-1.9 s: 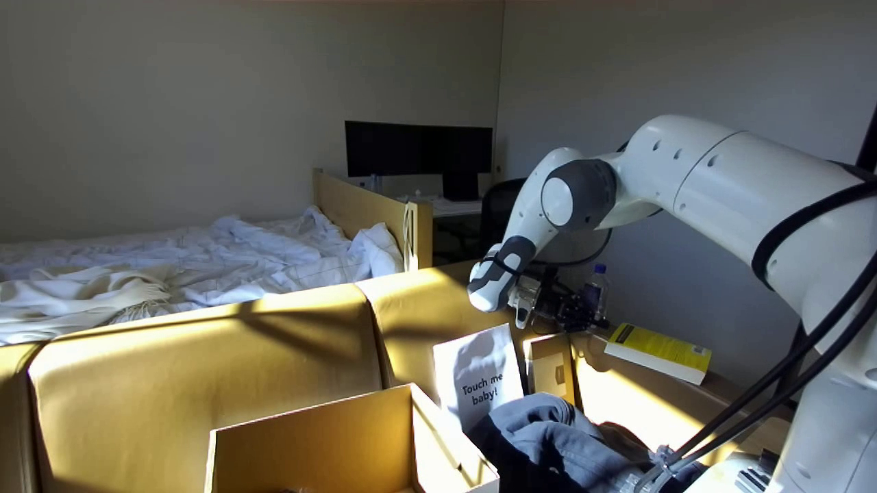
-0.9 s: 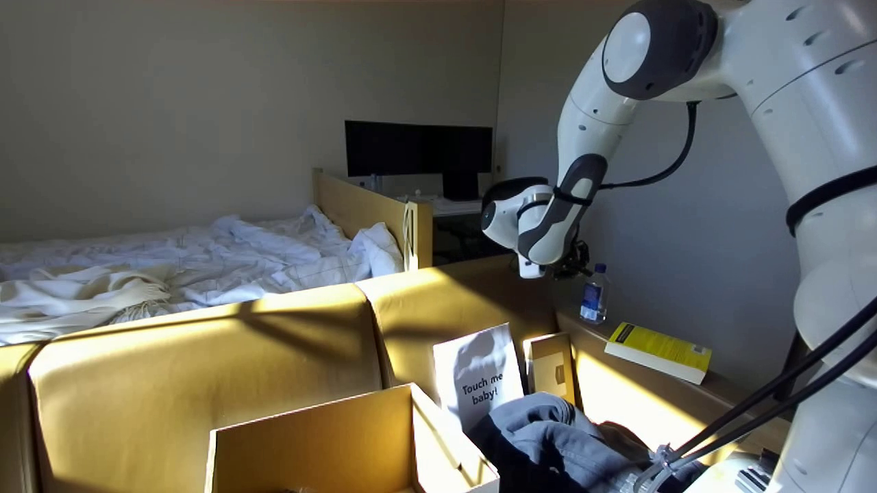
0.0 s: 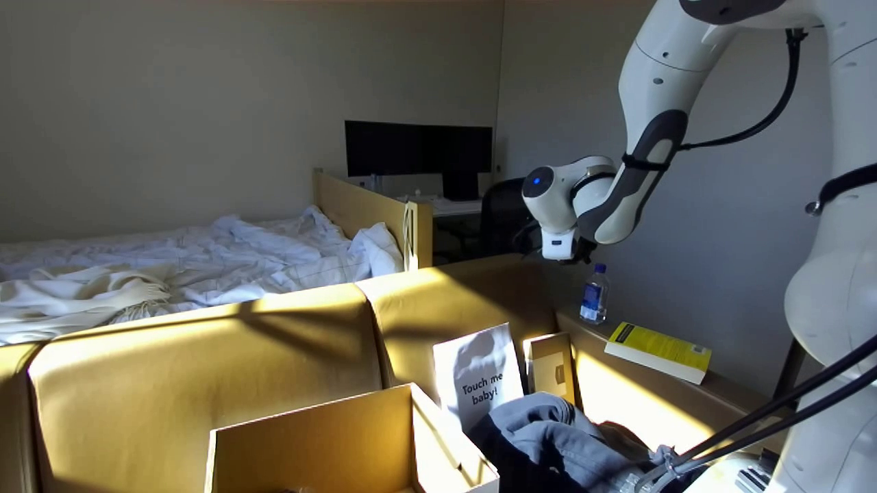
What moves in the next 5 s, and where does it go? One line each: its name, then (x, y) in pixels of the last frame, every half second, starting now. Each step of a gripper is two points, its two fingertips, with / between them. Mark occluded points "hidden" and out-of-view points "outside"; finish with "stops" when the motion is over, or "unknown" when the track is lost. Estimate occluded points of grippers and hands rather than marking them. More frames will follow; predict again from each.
gripper: (587, 260)/(587, 260) (606, 325)/(606, 325) (607, 342)/(612, 335) (596, 326)/(613, 307) (590, 352)/(614, 329) (587, 338)/(611, 318) (591, 352)/(617, 332) (603, 353)/(628, 332) (611, 357)/(635, 336) (613, 350)/(632, 332) (617, 342)/(627, 332)

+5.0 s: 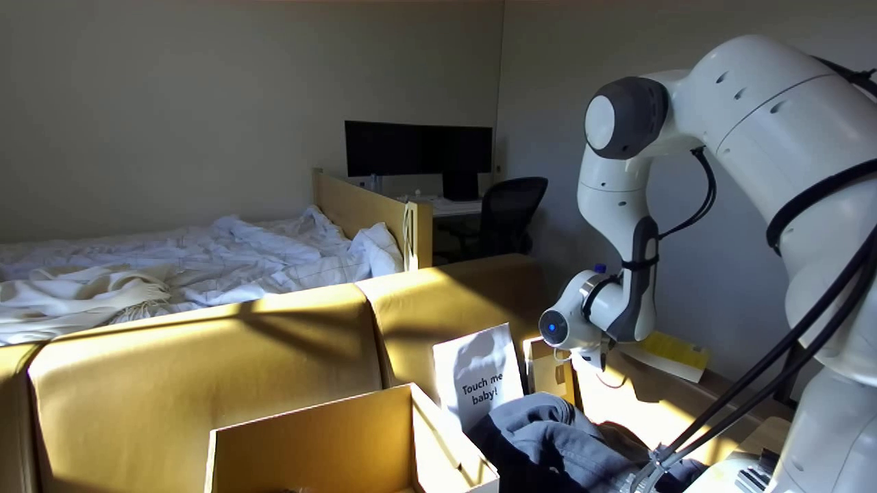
yellow paperback book: (656, 351) (643, 346) (625, 336) (581, 305) (532, 330) (479, 364) (403, 379) (391, 383) (437, 430) (430, 434) hidden
gripper: (617, 342)/(627, 332) (602, 333)/(611, 324) (593, 315)/(603, 306) (544, 281)/(554, 271) (498, 308)/(508, 297) (453, 329)/(460, 315) (384, 387)/(388, 364) (314, 355)/(322, 328) (402, 439)/(403, 414) (396, 444)/(396, 419) outside/(371, 489)

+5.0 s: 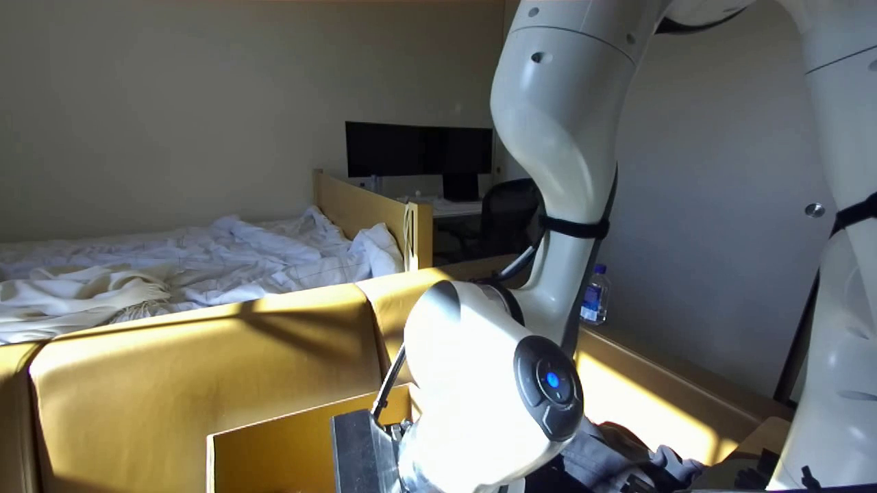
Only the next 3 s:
gripper: outside/(371, 489) outside outside/(336, 469) (337, 411)/(340, 353) (398, 301)/(415, 259) (520, 281)/(540, 252) (611, 293)/(636, 270)

